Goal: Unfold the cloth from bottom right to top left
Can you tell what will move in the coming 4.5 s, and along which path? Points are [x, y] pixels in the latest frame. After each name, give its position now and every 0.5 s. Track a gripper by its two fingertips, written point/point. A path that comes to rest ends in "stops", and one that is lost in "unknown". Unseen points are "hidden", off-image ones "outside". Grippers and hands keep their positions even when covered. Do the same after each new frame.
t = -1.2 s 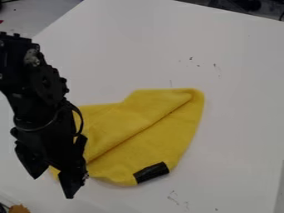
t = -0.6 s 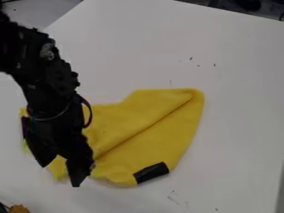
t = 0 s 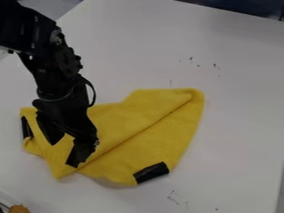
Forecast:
yellow cloth with black tape: [119, 136] [119, 136] [119, 136] [118, 134] [116, 131] [115, 124] [114, 121] [114, 119] stops
black robot gripper: [52, 145]/[82, 162] [58, 143]/[83, 157] [69, 142]/[83, 149] [79, 121]/[87, 124] [88, 84]/[94, 86] [99, 63]/[104, 65] [103, 58]/[108, 60] [104, 53]/[110, 55] [103, 50]/[109, 52] [99, 47]/[111, 53]

